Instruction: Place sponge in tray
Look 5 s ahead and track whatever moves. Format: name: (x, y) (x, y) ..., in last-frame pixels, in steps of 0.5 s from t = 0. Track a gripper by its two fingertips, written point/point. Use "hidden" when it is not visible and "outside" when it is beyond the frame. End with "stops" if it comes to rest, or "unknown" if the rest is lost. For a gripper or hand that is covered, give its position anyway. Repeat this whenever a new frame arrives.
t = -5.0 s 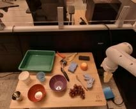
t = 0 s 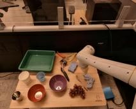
robot's right gripper: (85, 73)/(76, 62) (83, 72)/(73, 62) (81, 72)/(71, 63) (80, 73)/(70, 64) (80, 73)/(69, 65) (79, 73)/(68, 66) (79, 74)/(68, 67) (78, 75)/(67, 68) (78, 76)/(67, 69) stops

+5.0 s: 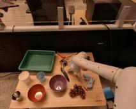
blue sponge: (73, 67) (73, 68) (72, 68) (72, 68) (72, 69) (72, 69) (72, 69) (72, 70) (72, 70) stops
robot's right gripper: (78, 76)/(67, 70) (78, 77)/(67, 71) (78, 77)/(67, 71) (79, 77)/(67, 71) (79, 78)/(67, 72) (79, 78)/(67, 72) (79, 79)/(67, 73) (79, 79)/(67, 74) (80, 80)/(68, 75) (81, 81)/(68, 76) (81, 82)/(69, 77)

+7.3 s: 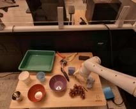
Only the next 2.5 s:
robot's right gripper: (84, 81)/(73, 73) (83, 81)/(73, 72) (83, 81)/(73, 71) (85, 77)/(75, 67) (88, 75)/(77, 65) (86, 73)/(76, 62)

